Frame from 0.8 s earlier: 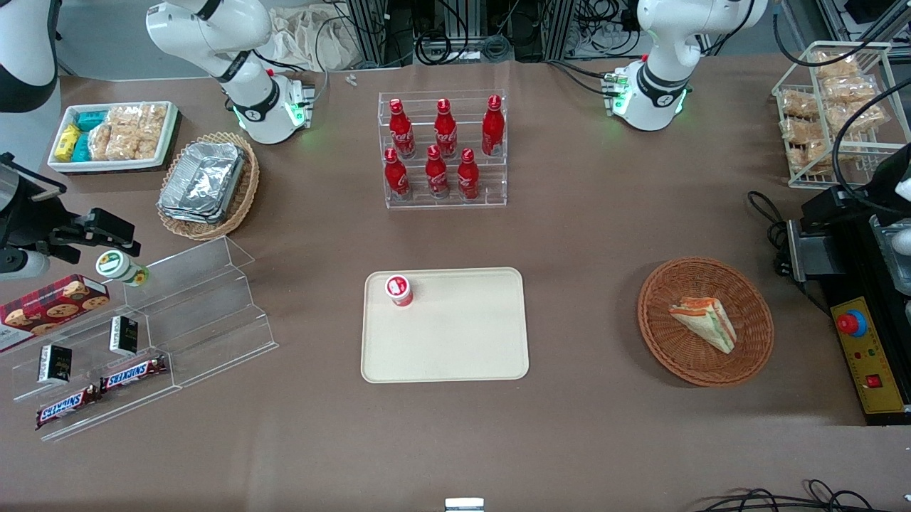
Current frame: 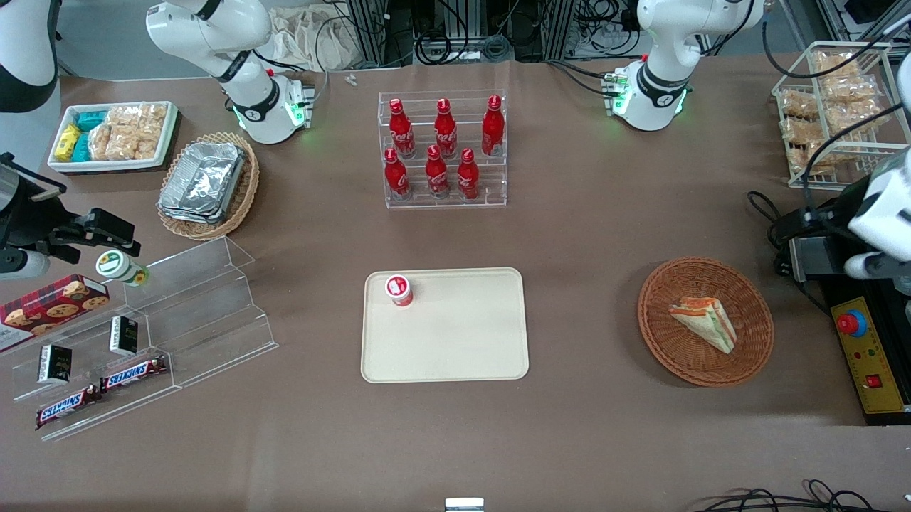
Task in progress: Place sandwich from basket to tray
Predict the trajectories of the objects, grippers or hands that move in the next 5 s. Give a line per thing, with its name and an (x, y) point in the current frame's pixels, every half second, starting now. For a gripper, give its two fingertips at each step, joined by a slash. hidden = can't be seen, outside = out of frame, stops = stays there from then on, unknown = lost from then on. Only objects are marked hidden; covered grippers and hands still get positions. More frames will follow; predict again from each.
wrapped triangular sandwich: (706, 321) (706, 321) (706, 321) (706, 321) (706, 321) (706, 321) (722, 301) (751, 255) (707, 229) (614, 247) (547, 287)
gripper: (776, 241)/(836, 237) (754, 277)/(803, 270) (734, 304)/(772, 284) (719, 320)/(746, 292) (714, 335)/(730, 302) (707, 332)/(721, 304) (723, 317)/(728, 307) (772, 253)/(776, 247) (727, 226)/(734, 222) (608, 230)/(616, 228) (526, 273)/(532, 273)

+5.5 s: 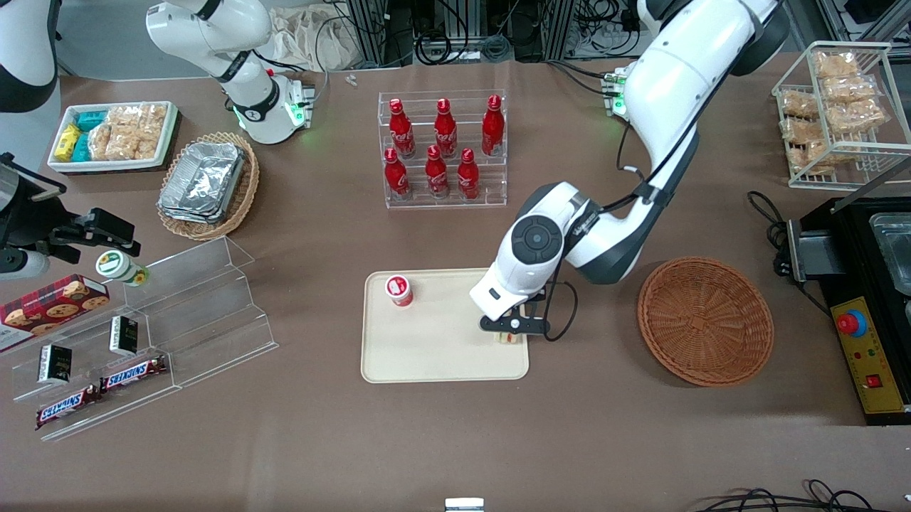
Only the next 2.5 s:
gripper: (501, 303)/(506, 303) (492, 309)/(505, 310) (486, 309)/(526, 310) (564, 273)/(617, 274) (647, 242)/(706, 234) (726, 234)/(789, 224)

